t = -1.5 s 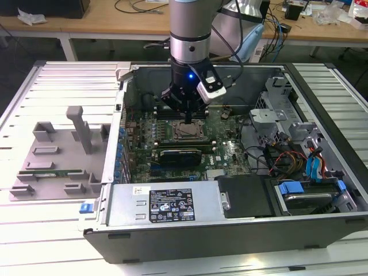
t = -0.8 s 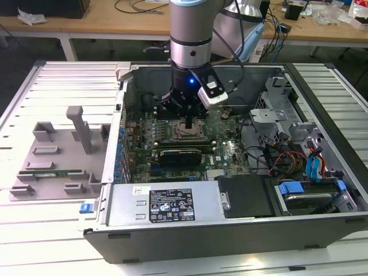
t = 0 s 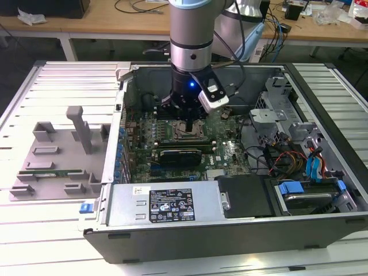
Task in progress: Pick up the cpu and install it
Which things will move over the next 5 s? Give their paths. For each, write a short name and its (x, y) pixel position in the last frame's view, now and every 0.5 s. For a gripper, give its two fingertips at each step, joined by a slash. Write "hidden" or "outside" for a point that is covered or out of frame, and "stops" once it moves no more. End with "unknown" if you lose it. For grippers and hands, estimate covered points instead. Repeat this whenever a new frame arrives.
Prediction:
gripper: (189, 131)/(189, 131) (185, 131)/(185, 131) (185, 132)/(185, 132) (182, 134)/(181, 134) (181, 136)/(181, 136) (181, 137)/(181, 137) (179, 138)/(179, 138) stops

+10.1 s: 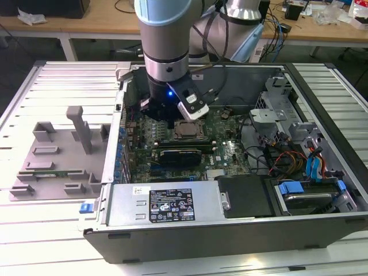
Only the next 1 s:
gripper: (172, 128)/(172, 128) (184, 129)/(183, 129) (190, 127)/(190, 127)

